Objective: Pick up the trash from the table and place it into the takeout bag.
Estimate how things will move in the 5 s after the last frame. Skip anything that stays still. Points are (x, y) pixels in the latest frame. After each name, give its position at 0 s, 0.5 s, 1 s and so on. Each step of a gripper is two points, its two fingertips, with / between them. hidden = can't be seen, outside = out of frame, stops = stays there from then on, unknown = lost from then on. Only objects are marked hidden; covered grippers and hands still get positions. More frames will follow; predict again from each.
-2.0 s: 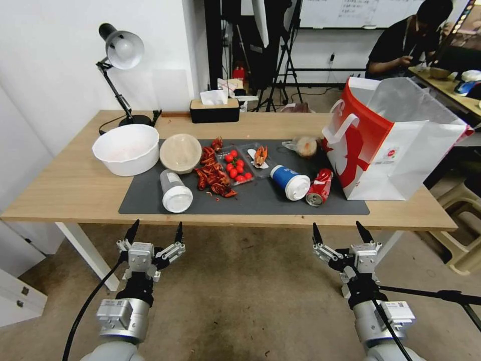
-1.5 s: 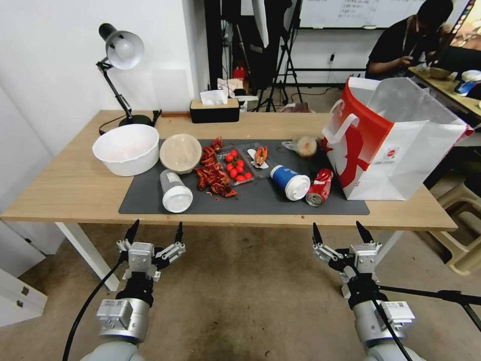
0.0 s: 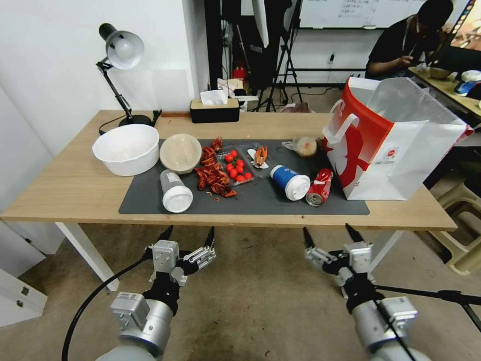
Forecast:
crushed red soda can: (319, 187) (319, 187) (319, 187) (319, 187) (319, 187) (321, 187) (322, 186) (324, 185) (330, 183) (336, 181) (362, 144)
robot's right gripper: (341, 227)/(301, 232) (361, 210)/(323, 208) (348, 205)/(315, 200) (347, 197)/(313, 191) (342, 194)/(309, 189) (340, 197)/(308, 192) (338, 197)/(309, 193) (333, 197)/(316, 194) (342, 203)/(323, 200) (346, 207)/(326, 204) (365, 145)/(342, 146)

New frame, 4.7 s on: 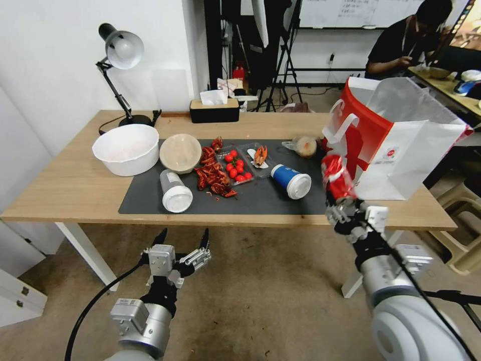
crushed red soda can: (339, 180) (377, 120) (406, 75) (406, 87) hidden hidden hidden hidden hidden hidden hidden
robot's right gripper: (352, 194)/(330, 192) (373, 126)/(350, 126) (426, 90)/(402, 86) (437, 93)/(405, 86) (440, 99)/(395, 91) (398, 103)/(355, 104) (370, 146)/(331, 151) (361, 194)/(325, 198) (356, 216)/(321, 220) (351, 225)/(317, 229) (341, 179)/(309, 184)

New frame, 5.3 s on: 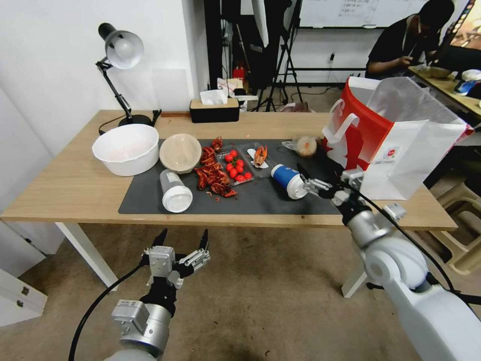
blue paper cup with white lid: (292, 181) (292, 181) (292, 181) (292, 180) (291, 179) (295, 175) (328, 141) (392, 69) (418, 70) hidden hidden
robot's right gripper: (329, 160)/(299, 166) (313, 167)/(286, 172) (317, 175)/(290, 180) (310, 178)/(284, 183) (307, 178)/(284, 183) (305, 179)/(287, 183) (330, 145)/(309, 150) (408, 60)/(376, 60) (449, 78)/(414, 74) (447, 87)/(398, 83) (420, 82)/(375, 80)

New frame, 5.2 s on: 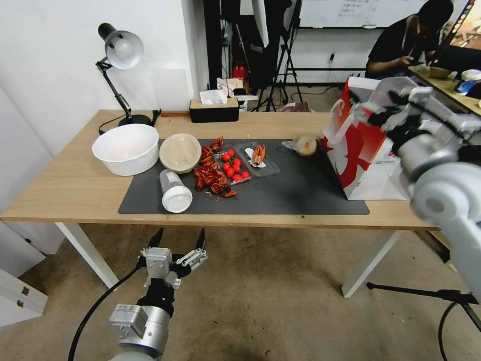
robot's right gripper: (407, 85)/(364, 84) (361, 125)/(325, 131) (355, 171)/(320, 174) (356, 203)/(321, 203) (352, 217)/(317, 217) (350, 220)/(315, 220) (342, 205)/(307, 207) (333, 189)/(300, 190) (328, 170)/(295, 170) (322, 152)/(291, 151) (324, 139)/(295, 136)

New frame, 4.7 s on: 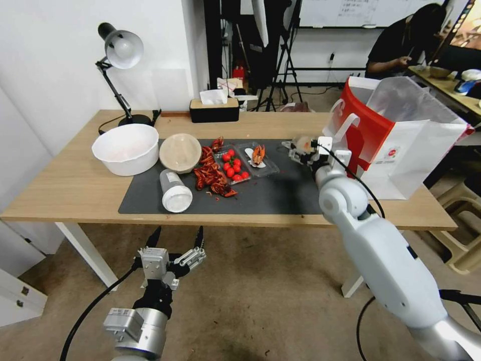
robot's right gripper: (322, 146)/(292, 143) (324, 138)/(295, 135) (319, 138)/(292, 136) (320, 134)/(293, 132) (318, 135)/(291, 133) (318, 137)/(291, 136) (316, 141)/(290, 140) (317, 142)/(293, 141) (309, 142)/(298, 141) (308, 141)/(306, 141) (309, 144)/(307, 144)

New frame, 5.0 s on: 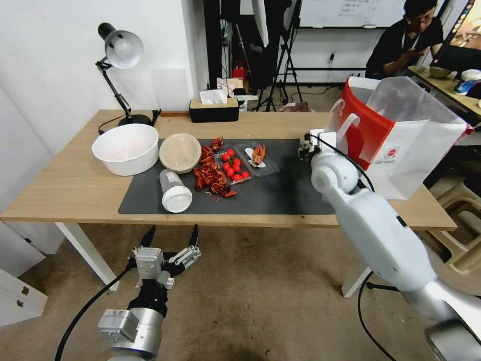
round food scrap in plastic wrap: (309, 147) (316, 160) (335, 136) (403, 60) (425, 71) (416, 91) hidden hidden hidden hidden hidden
robot's right gripper: (309, 144)/(307, 144) (316, 156)/(314, 156) (324, 157)/(322, 157) (348, 113)/(345, 114) (433, 50)/(429, 50) (424, 89)/(421, 89) (431, 92)/(406, 87) (441, 94)/(396, 86) (426, 85)/(382, 78) (370, 112)/(331, 118) (370, 171)/(332, 174)

